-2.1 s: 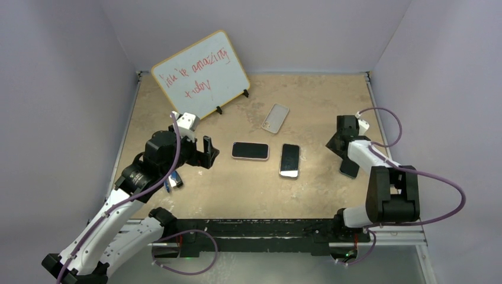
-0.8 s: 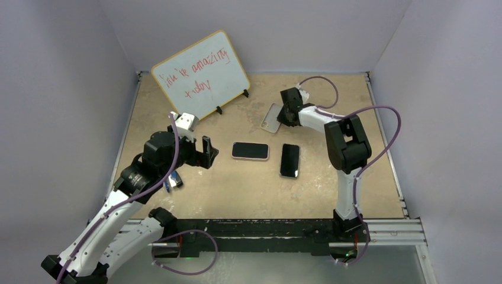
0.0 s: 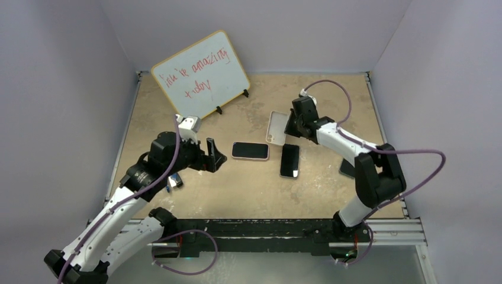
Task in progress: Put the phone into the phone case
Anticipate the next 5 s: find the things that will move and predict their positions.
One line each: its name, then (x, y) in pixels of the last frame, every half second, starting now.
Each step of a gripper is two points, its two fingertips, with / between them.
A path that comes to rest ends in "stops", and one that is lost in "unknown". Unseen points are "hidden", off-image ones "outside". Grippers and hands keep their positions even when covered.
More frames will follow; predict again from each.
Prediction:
light grey phone case: (278, 128) (258, 172) (250, 189) stops
black phone: (351, 161) (351, 161) (351, 161) (351, 161) (351, 161) (351, 161) (351, 161) (346, 154) (336, 148) (331, 146) (330, 144)
robot's left gripper: (205, 152)/(226, 157) (211, 164)/(230, 166) (206, 159)/(226, 162) (201, 153)/(222, 158) stops
robot's right gripper: (286, 131)/(286, 131) (268, 170)/(268, 170) (258, 190)/(260, 190) (265, 172)/(286, 177) (320, 144)/(338, 158) (344, 150)/(360, 165) (344, 152)/(361, 166) (339, 146)/(353, 157) (323, 142)/(339, 153) (325, 139)/(338, 152) (327, 140)/(338, 152)

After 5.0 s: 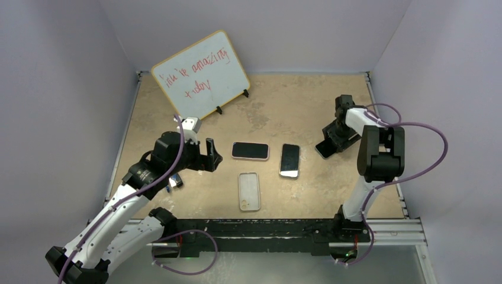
black phone: (330, 144) (320, 162) (313, 166) (281, 176) (256, 185) (252, 188) (247, 191) stops
robot's left gripper: (200, 153)/(221, 157) (201, 154)/(222, 158) (211, 162)/(231, 164) (214, 165)/(233, 165) (202, 155)/(222, 155) (197, 157)/(218, 157) (197, 158)/(218, 158) (197, 158)/(219, 158) (208, 165)/(226, 165) (225, 184)/(234, 183) (233, 185)/(237, 185)
robot's right gripper: (327, 140)/(338, 152) (315, 157)/(329, 166) (309, 159)/(324, 167) (274, 172)/(290, 175) (239, 189)/(255, 188) (238, 189)/(253, 189) (238, 190)/(254, 190) (237, 189)/(257, 190) (239, 185)/(258, 185) (254, 189)/(265, 190) (248, 191)/(257, 191)

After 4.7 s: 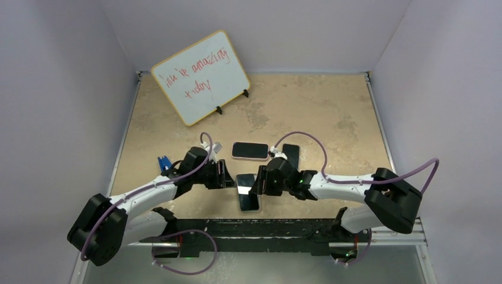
robot's left gripper: (229, 185)/(236, 184) (235, 186)/(238, 186) (238, 185)/(241, 185) (234, 186)/(239, 186) (234, 189)/(237, 189) (234, 190)/(236, 190) (234, 191)/(236, 191) (230, 179)/(243, 179) (233, 162)/(243, 169) (230, 159)/(240, 168) (229, 157)/(238, 165)
robot's right gripper: (252, 190)/(262, 191) (247, 191)/(256, 191) (249, 191)/(256, 191) (248, 190)/(255, 191) (246, 189)/(252, 190) (246, 188)/(251, 189) (244, 191)/(246, 192) (248, 187)/(248, 187) stops

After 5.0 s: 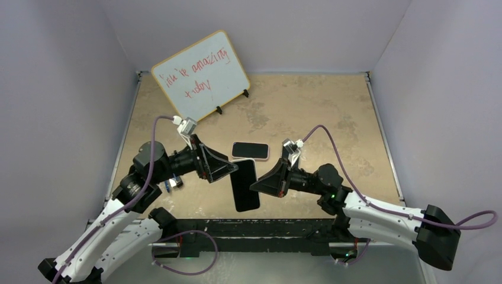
light grey phone case: (245, 185) (244, 185) (242, 187) (241, 187) (241, 185) (243, 174) (244, 170) (246, 166) (248, 161) (245, 158) (243, 153)
black phone: (245, 185) (244, 185) (242, 187) (241, 187) (241, 185) (243, 174) (244, 170) (246, 166) (248, 161) (245, 158) (243, 153)
robot's left gripper: (229, 157)/(238, 165) (241, 165)/(241, 167) (240, 167)/(241, 168) (237, 167)/(237, 167) (235, 166)/(237, 168) (235, 175)/(237, 178) (238, 178)/(239, 179) (238, 176)/(239, 178) (240, 179)/(240, 179) (238, 175)/(239, 176) (237, 169)/(238, 169)
robot's right gripper: (250, 185)/(250, 185) (249, 186)/(248, 186) (242, 184)/(242, 184) (242, 183)/(242, 182) (242, 180)/(241, 179) (247, 167)/(247, 167) (245, 166)/(245, 165) (248, 159)/(248, 159) (249, 156)/(249, 156) (243, 166)/(245, 164) (245, 171)/(245, 171)

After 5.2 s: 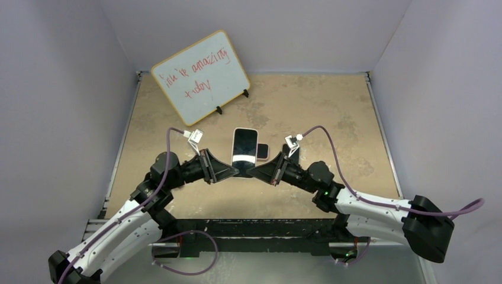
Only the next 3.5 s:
light grey phone case: (244, 153) (237, 158) (221, 154) (211, 152) (211, 157) (210, 160) stops
black phone: (244, 153) (237, 158) (221, 154) (211, 151) (211, 157) (210, 159) (209, 162) (209, 163)
robot's left gripper: (237, 169)/(238, 169) (235, 172)/(236, 172) (215, 161)/(217, 160) (211, 166)/(212, 165) (206, 169)/(210, 166) (194, 163)/(209, 156) (203, 151)/(217, 149) (208, 144)/(220, 147)
robot's right gripper: (247, 171)/(247, 171) (248, 173)/(253, 173) (252, 172)/(260, 172) (255, 174)/(265, 173) (256, 173)/(269, 173) (258, 169)/(273, 171) (258, 155)/(276, 157) (259, 151)/(276, 152)

